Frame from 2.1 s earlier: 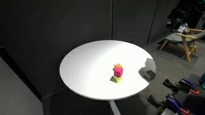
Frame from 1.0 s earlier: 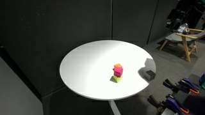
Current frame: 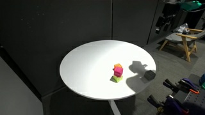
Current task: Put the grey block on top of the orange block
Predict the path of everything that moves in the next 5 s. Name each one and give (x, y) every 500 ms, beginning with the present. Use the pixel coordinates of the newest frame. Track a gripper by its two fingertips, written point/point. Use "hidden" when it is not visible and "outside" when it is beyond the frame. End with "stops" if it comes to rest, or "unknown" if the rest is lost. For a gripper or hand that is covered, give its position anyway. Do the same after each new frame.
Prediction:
gripper: (165, 31)/(158, 34) (163, 39)/(156, 42) (163, 46)/(156, 49) (160, 51)/(153, 55) (160, 51)/(152, 55) (161, 54)/(154, 58) (162, 59)/(154, 64) (159, 63)/(151, 67) (156, 65)/(148, 69) (152, 66)/(145, 70) (150, 69)/(143, 73)

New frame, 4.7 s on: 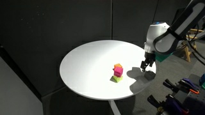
grey block: (150, 75) (150, 75) (150, 75) (150, 75) (151, 76) (152, 73) (151, 68) (146, 64) (141, 60) (136, 60) (131, 60)
gripper: (150, 67)/(144, 71) (150, 70)/(143, 74) (151, 70)/(144, 75) (152, 72)/(145, 76) (151, 74)/(147, 77) (153, 72)/(149, 75) (152, 67)/(149, 70) (147, 62)/(144, 66) (141, 58)/(139, 61) (136, 59)/(134, 62) (131, 59)/(129, 62)

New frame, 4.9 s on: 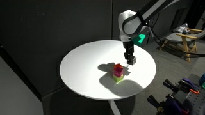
grey block: (132, 60) (130, 60) (129, 60) (128, 60) (128, 61) (128, 61) (127, 61) (127, 61) (125, 61) (123, 62) (121, 62)
gripper: (132, 59)/(130, 62) (130, 58)/(128, 62) (129, 58)/(127, 61) (128, 59)/(126, 62) (128, 59)/(126, 62) (128, 59)/(126, 62) (128, 59)/(126, 62) (127, 58)/(125, 62) (125, 58)/(123, 62) (123, 59)/(121, 63) (122, 60)/(120, 64)

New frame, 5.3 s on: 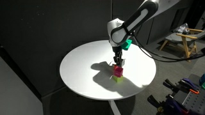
gripper: (121, 61)/(119, 64) (121, 60)/(118, 65) (123, 59)/(120, 65) (124, 55)/(120, 60) (122, 48)/(118, 53) (124, 45)/(118, 50) (129, 43)/(122, 48) (136, 42)/(128, 45) (143, 39)/(136, 44) (146, 34)/(139, 38) (145, 31)/(138, 34)

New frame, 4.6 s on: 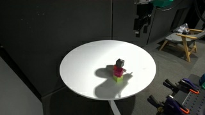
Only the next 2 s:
gripper: (146, 33)/(139, 37) (145, 30)/(138, 34) stops

